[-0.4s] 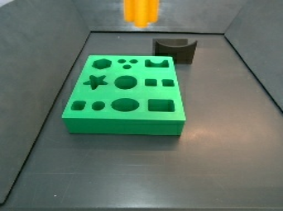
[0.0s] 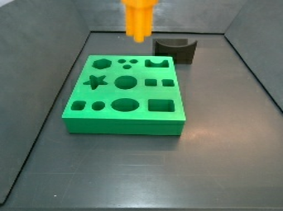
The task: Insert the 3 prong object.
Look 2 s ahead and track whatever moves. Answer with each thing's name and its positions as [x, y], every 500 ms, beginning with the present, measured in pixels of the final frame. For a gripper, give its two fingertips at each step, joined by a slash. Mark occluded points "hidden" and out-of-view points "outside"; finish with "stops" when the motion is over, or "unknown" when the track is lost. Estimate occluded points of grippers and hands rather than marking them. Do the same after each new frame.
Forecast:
orange three-prong object: [139, 13] [135, 24] [133, 33] [130, 39] [126, 41]
robot gripper: outside [119, 21]/[152, 21] [118, 30]/[149, 31] [114, 36]/[145, 37] [111, 37]/[141, 39]

